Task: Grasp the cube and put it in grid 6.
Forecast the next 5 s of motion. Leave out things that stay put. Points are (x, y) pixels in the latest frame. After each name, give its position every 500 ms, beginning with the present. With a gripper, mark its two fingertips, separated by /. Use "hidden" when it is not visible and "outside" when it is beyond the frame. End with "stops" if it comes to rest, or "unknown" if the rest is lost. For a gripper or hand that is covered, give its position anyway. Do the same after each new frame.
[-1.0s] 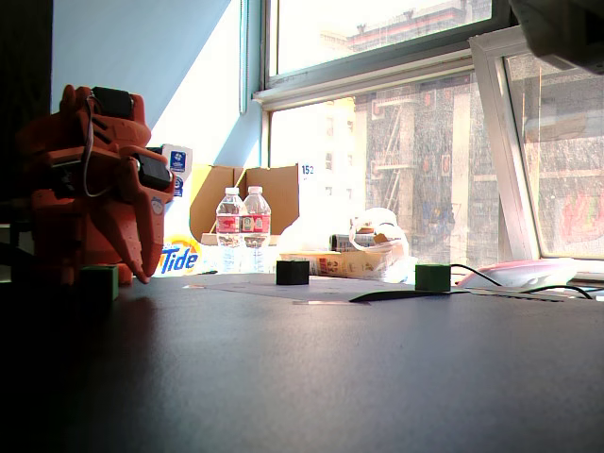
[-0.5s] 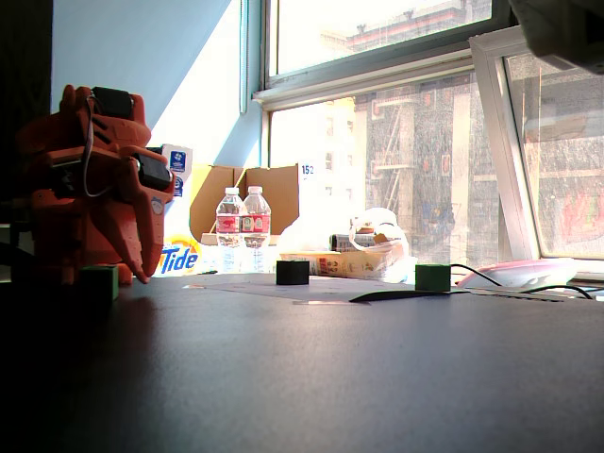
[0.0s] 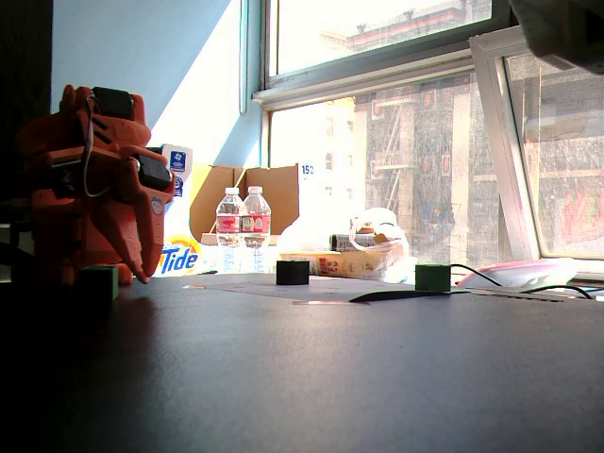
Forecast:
green cube: (99, 284) (99, 284) (99, 284) (99, 284) (99, 284) (99, 284) (97, 283) (201, 150) (249, 221) (288, 278) (288, 278)
orange robot gripper: (145, 283)/(149, 277) (145, 283)/(149, 277) (142, 271)/(145, 265) (115, 269)/(117, 266) (88, 268)/(89, 266) (100, 291)/(104, 295) (97, 293)/(100, 298) (192, 162)/(219, 160) (233, 226)/(280, 222) (263, 276)/(339, 268) (220, 134)/(275, 76)

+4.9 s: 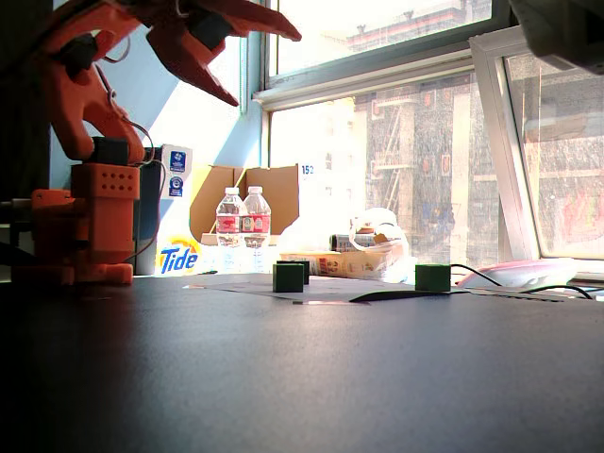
orange robot gripper: (238, 105)/(300, 39) (149, 249)/(176, 227) (150, 255)/(170, 238) (150, 259)/(166, 244) stops

